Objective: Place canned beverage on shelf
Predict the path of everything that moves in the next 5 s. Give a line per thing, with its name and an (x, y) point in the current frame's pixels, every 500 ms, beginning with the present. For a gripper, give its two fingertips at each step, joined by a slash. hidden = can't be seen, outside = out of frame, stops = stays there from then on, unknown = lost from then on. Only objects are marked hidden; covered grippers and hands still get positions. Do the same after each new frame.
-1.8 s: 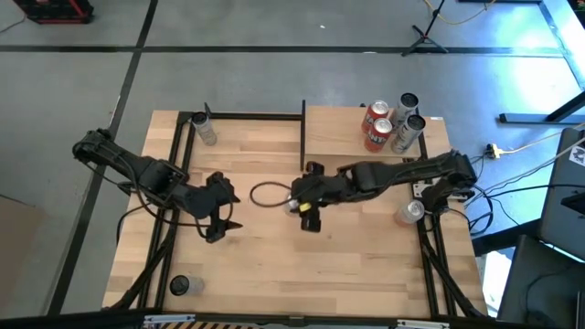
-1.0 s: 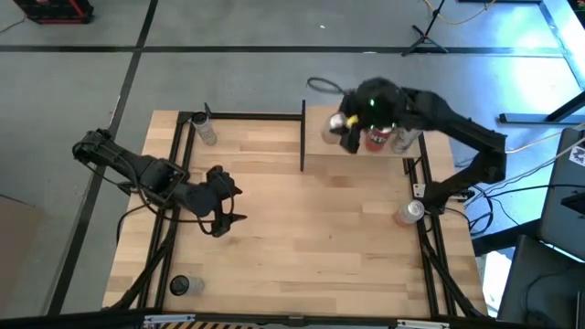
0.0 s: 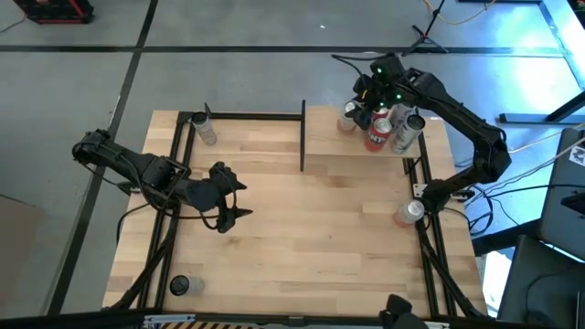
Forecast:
robot's right gripper: (346, 114)/(351, 104) (346, 115)/(352, 103) (348, 108)/(357, 92) (344, 141)/(348, 122) (354, 212)/(355, 191) (390, 206)/(396, 187) (409, 214)/(413, 195) (415, 218)/(416, 200) (413, 219)/(413, 200) (407, 218)/(407, 203) (376, 218)/(376, 203)

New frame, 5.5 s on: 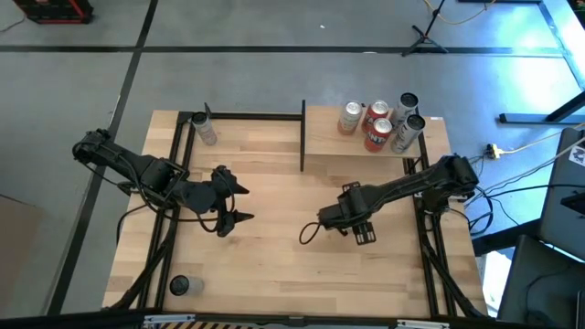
robot's left gripper: (250, 193)/(254, 215) (250, 193)/(254, 215) (264, 204)/(269, 226) (303, 218)/(312, 236) (318, 224)/(328, 238) (318, 216)/(330, 229) (319, 216)/(330, 229) (310, 232)/(316, 250) (298, 232)/(304, 251) (298, 229)/(303, 250) (293, 231)/(297, 251)
robot's right gripper: (359, 224)/(355, 209) (347, 227)/(343, 206) (350, 222)/(348, 198) (369, 218)/(371, 197) (353, 220)/(356, 200) (348, 224)/(351, 204) (351, 235)/(350, 215) (349, 235)/(347, 214) (341, 232)/(341, 211) (338, 236)/(339, 216) (339, 233)/(340, 217)

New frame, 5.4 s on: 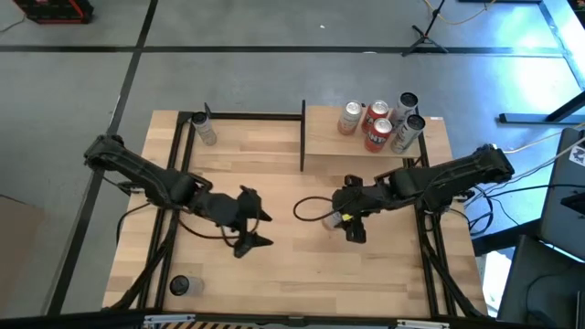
short silver soda can: (335, 219) (339, 167) (348, 149) (354, 135) stops
robot's left gripper: (272, 221)/(273, 242) (257, 214)/(259, 236) (258, 214)/(258, 236) (258, 213)/(258, 235) (258, 213)/(259, 235) (261, 209)/(262, 230) (252, 164)/(261, 183) (224, 121)/(243, 129) (192, 108)/(214, 110) (189, 112)/(210, 116) (192, 117)/(211, 122)
robot's right gripper: (335, 224)/(335, 207) (339, 178)/(343, 161) (350, 149)/(356, 135) (350, 138)/(357, 125) (350, 140)/(357, 128) (350, 132)/(358, 116) (352, 163)/(356, 144) (359, 182)/(359, 160) (361, 174)/(361, 151) (361, 158)/(363, 136) (361, 157)/(364, 135)

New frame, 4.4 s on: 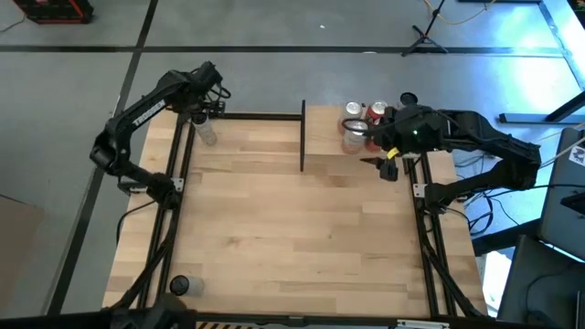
tall silver can with black top: (204, 129) (204, 129) (206, 130) (215, 135) (244, 148) (265, 185) (283, 208) (288, 228) (293, 222) (301, 205) (317, 148)
robot's left gripper: (189, 110)/(209, 113) (192, 116)/(211, 121) (197, 119)/(213, 124) (206, 122)/(218, 128) (235, 128)/(245, 137) (258, 166)/(265, 178) (272, 191)/(276, 206) (281, 208)/(284, 224) (293, 202)/(295, 219) (300, 181)/(305, 197) (315, 127)/(322, 141)
robot's right gripper: (361, 159)/(363, 137) (361, 157)/(364, 135) (361, 156)/(364, 134) (361, 155)/(365, 133) (362, 160)/(365, 138) (359, 191)/(356, 171) (332, 212)/(332, 192) (313, 235)/(312, 224) (305, 234)/(304, 229) (324, 226)/(324, 220) (366, 185)/(366, 179)

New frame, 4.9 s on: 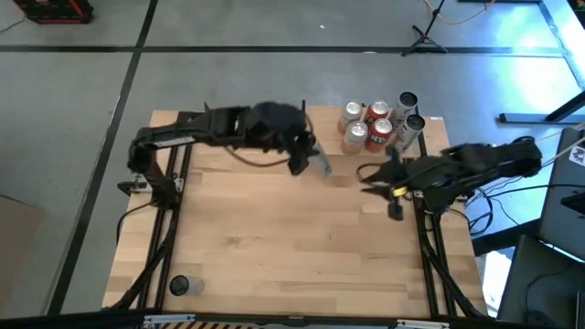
tall silver can with black top: (316, 156) (319, 116) (322, 117) (322, 122) (324, 120) (327, 118) stops
robot's left gripper: (310, 135)/(317, 150) (314, 95)/(322, 108) (318, 97)/(325, 109) (321, 98)/(329, 112) (327, 97)/(335, 111) (328, 97)/(336, 111) (325, 90)/(334, 109) (300, 121)/(305, 143) (250, 166)/(248, 189) (202, 228)/(198, 249) (179, 263)/(182, 285)
robot's right gripper: (360, 191)/(360, 184) (379, 171)/(380, 166) (387, 164)/(389, 158) (388, 163)/(389, 158) (388, 162)/(390, 156) (388, 162)/(390, 156) (388, 162)/(390, 157) (379, 164)/(381, 158) (335, 193)/(338, 176) (311, 226)/(313, 209) (315, 235)/(315, 217)

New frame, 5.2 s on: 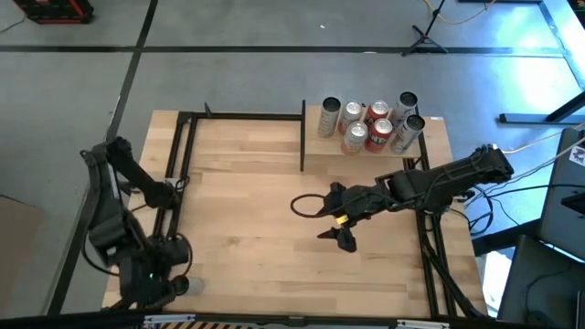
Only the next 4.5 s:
tall silver can with black top: (186, 286) hidden hidden hidden hidden hidden (267, 178) (275, 171) (282, 164) (285, 159)
robot's left gripper: (171, 272)/(175, 294) (172, 272)/(175, 296) (179, 272)/(179, 297) (181, 271)/(181, 295) (192, 270)/(190, 287) (221, 233)/(217, 250) (253, 186)/(251, 203) (264, 155)/(261, 171) (277, 154)/(273, 170) (278, 142)/(274, 162)
robot's right gripper: (318, 236)/(316, 218) (319, 235)/(318, 217) (319, 235)/(318, 217) (318, 234)/(317, 215) (316, 234)/(316, 216) (317, 227)/(317, 209) (309, 197)/(314, 176) (282, 181)/(292, 157) (269, 173)/(279, 150) (272, 161)/(279, 148)

